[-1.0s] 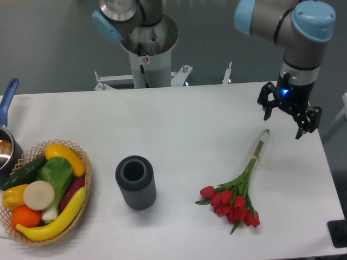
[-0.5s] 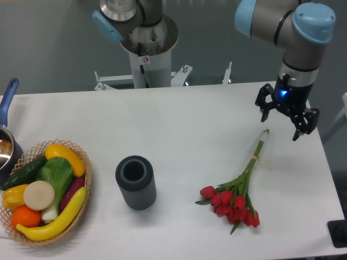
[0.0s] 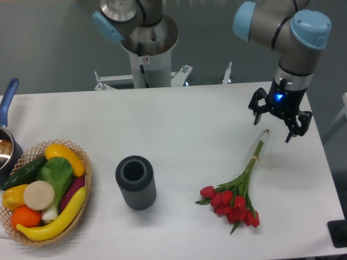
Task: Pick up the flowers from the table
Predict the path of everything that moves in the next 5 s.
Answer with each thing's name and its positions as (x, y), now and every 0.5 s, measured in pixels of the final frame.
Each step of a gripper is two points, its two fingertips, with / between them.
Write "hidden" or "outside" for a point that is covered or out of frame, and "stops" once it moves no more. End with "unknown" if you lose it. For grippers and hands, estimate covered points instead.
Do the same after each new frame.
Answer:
bouquet of red tulips: (237, 193) (237, 193) (237, 193) (237, 193) (237, 193) (237, 193) (238, 193) (240, 194) (249, 196) (257, 198) (274, 178)
gripper: (288, 139)/(258, 123) (275, 154)/(247, 139) (275, 168)/(247, 154) (261, 178)/(236, 163) (259, 182)/(234, 167) (254, 181)/(235, 169) (251, 180)/(242, 174) (250, 178)/(246, 176) (265, 176)/(261, 174) (267, 181)/(262, 179) (279, 163)/(273, 161)

